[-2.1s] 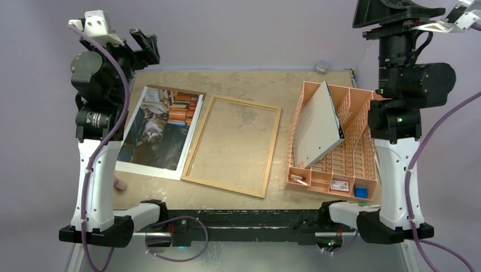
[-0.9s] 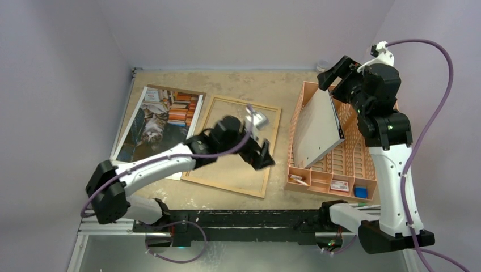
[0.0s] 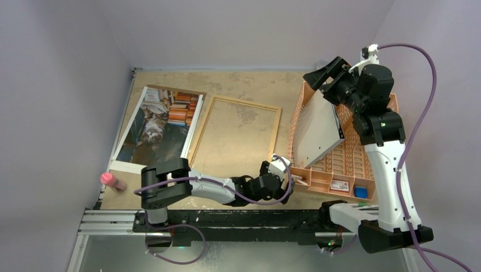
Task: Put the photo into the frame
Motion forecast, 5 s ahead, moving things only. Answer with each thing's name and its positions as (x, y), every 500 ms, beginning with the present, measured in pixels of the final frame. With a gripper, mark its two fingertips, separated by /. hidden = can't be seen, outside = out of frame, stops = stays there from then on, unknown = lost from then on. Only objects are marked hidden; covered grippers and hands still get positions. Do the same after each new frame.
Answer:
orange desk organizer: (335, 141) (340, 139) (351, 127) (355, 120) stops
wooden picture frame: (232, 146) (232, 146) (232, 146) (232, 146) (232, 146) (232, 146) (232, 146) (235, 146) (243, 147) (250, 148) (250, 148)
robot's left gripper: (276, 177)/(293, 190) (290, 175)/(304, 184) (296, 160)/(310, 167) (306, 161)/(319, 168) (298, 153)/(311, 161) (234, 120)/(253, 123) (193, 129)/(216, 128) (189, 130)/(211, 127) (186, 130)/(206, 126) (171, 130)/(190, 122) (161, 118)/(177, 109)
robot's right gripper: (307, 75)/(320, 85) (307, 78)/(320, 87) (308, 81)/(321, 90) (308, 82)/(320, 92) (303, 82)/(316, 91) (256, 94)/(268, 99) (247, 144)/(260, 147) (250, 151)/(263, 154) (267, 148)/(282, 151) (238, 123)/(250, 127) (208, 112)/(219, 116)

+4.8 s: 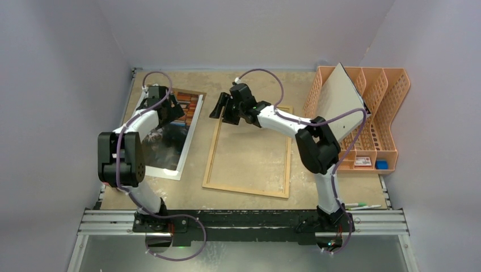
cat photo: (159, 131) (159, 131) (159, 131) (159, 131) (159, 131) (159, 131) (159, 132) (168, 137) (172, 139) stops
white mat board: (159, 132) (159, 132) (159, 132) (159, 132) (159, 132) (159, 132) (159, 133) (167, 138) (171, 141) stops
brown backing board: (162, 126) (162, 126) (162, 126) (162, 126) (162, 126) (162, 126) (162, 126) (170, 131) (174, 133) stops
clear plastic sheet: (159, 131) (159, 131) (159, 131) (159, 131) (159, 131) (159, 131) (159, 132) (168, 137) (172, 139) stops
robot's left gripper: (164, 124)/(181, 115) (153, 117)/(169, 107) (158, 110)/(172, 102) (158, 104)/(173, 97) (145, 99)/(160, 91) (130, 107)/(146, 98) (137, 107)/(152, 99) (142, 116)/(155, 105) (134, 122)/(149, 111) (137, 110)/(151, 99) (172, 107)/(184, 99)
robot's right gripper: (212, 115)/(223, 119) (205, 106)/(216, 109) (204, 107)/(213, 108) (203, 116)/(211, 118) (202, 106)/(208, 108) (202, 105)/(208, 108) (202, 106)/(209, 109) (205, 107)/(210, 109) (206, 106)/(211, 108) (211, 98)/(215, 99) (210, 99)/(214, 100)

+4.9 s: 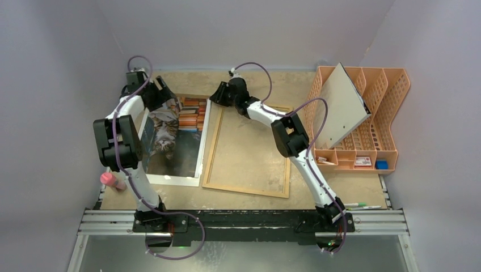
cat photo: (172, 139) (172, 139) (172, 139) (171, 139) (165, 141) (157, 142) stops
robot's left gripper: (162, 105)/(175, 96) (174, 110)/(186, 102) (174, 109)/(186, 102) (173, 109)/(186, 102) (173, 112)/(185, 104) (175, 112)/(187, 104) (185, 95)/(197, 89) (201, 93)/(209, 91) (202, 97)/(210, 96) (203, 99)/(211, 98) (207, 105)/(215, 105)
robot's right gripper: (210, 99)/(214, 100) (209, 99)/(213, 99) (208, 99)/(212, 100) (204, 103)/(209, 103) (198, 108)/(203, 108) (196, 110)/(201, 110) (217, 95)/(221, 96) (214, 99)/(219, 101) (219, 101)/(224, 102) (226, 110)/(232, 111) (245, 101)/(251, 102)

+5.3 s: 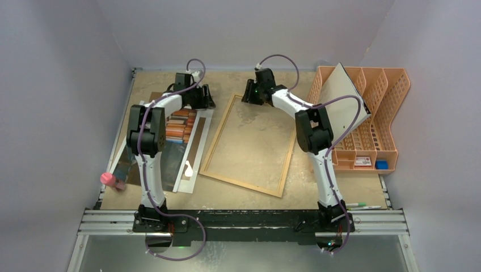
cat photo: (153, 146) (153, 146) (153, 146) (153, 146) (153, 146) (153, 146) (153, 146) (153, 146) (153, 146) (158, 141) (173, 129)
clear plastic sheet: (165, 145) (165, 145) (165, 146) (165, 146) (164, 146) (164, 145) (163, 145) (163, 145) (163, 145) (167, 140) (179, 127)
robot's left gripper: (207, 106)/(215, 105) (192, 101)/(200, 98) (177, 126)/(185, 122) (175, 128)/(183, 125) (176, 126)/(184, 122) (176, 125)/(184, 122) (176, 124)/(183, 121) (176, 124)/(183, 121) (177, 123)/(184, 120) (172, 123)/(187, 116) (161, 108)/(178, 101)
robot's right gripper: (242, 101)/(248, 102) (212, 108)/(218, 110) (205, 108)/(215, 111) (205, 111)/(215, 114) (203, 112)/(210, 116) (204, 117)/(207, 119) (201, 118)/(203, 119) (200, 121)/(202, 122) (199, 128)/(200, 129) (197, 119)/(197, 119) (211, 101)/(211, 101)

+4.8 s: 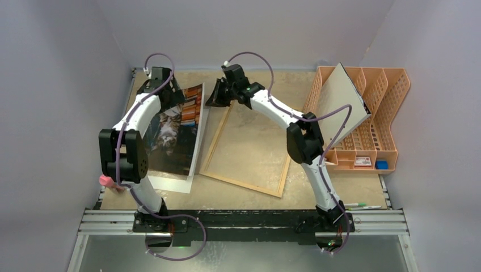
cat photo: (170, 132) (179, 123) (174, 129) stops
clear plastic sheet: (174, 131) (189, 119) (204, 109) (222, 94) (232, 75) (236, 62) (238, 48) (233, 45) (230, 50) (231, 58) (226, 62)
robot's left gripper: (164, 110)/(181, 102) (159, 109)/(176, 101) (160, 118)/(176, 109) (163, 127)/(178, 119) (175, 106)/(190, 97) (180, 66)/(192, 58) (198, 79)/(200, 72) (200, 79)/(198, 77) (207, 81)/(202, 81) (199, 81)/(198, 81) (194, 70)/(193, 70)
robot's right gripper: (207, 104)/(207, 104) (213, 90)/(213, 90) (228, 79)/(228, 79) (252, 65)/(252, 65) (265, 52)/(265, 52) (272, 41)/(272, 41) (272, 42)/(272, 42) (265, 42)/(265, 42) (265, 38)/(265, 38) (265, 42)/(265, 42) (260, 64)/(262, 70)

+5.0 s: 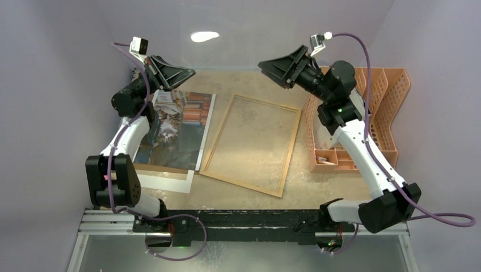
clear plastic sheet: (225, 62) (227, 64) (229, 67) (232, 80) (251, 97) (261, 103) (263, 105) (258, 113) (253, 117) (248, 126) (242, 135)
robot's left gripper: (194, 70)/(193, 70) (190, 61)/(189, 60) (188, 55)/(187, 54) (192, 62)/(189, 58) (185, 90)/(191, 82) (206, 127)/(218, 123) (215, 132)/(222, 131) (213, 133)/(217, 133) (208, 139)/(211, 138) (196, 145)/(203, 141) (177, 131)/(187, 125)
robot's right gripper: (260, 64)/(262, 69) (264, 78)/(265, 76) (265, 83)/(264, 82) (263, 84)/(263, 84) (266, 89)/(266, 89) (277, 93)/(277, 93) (279, 94)/(279, 94) (268, 98)/(268, 98) (266, 99)/(266, 99) (255, 102)/(255, 102) (241, 110)/(241, 110)

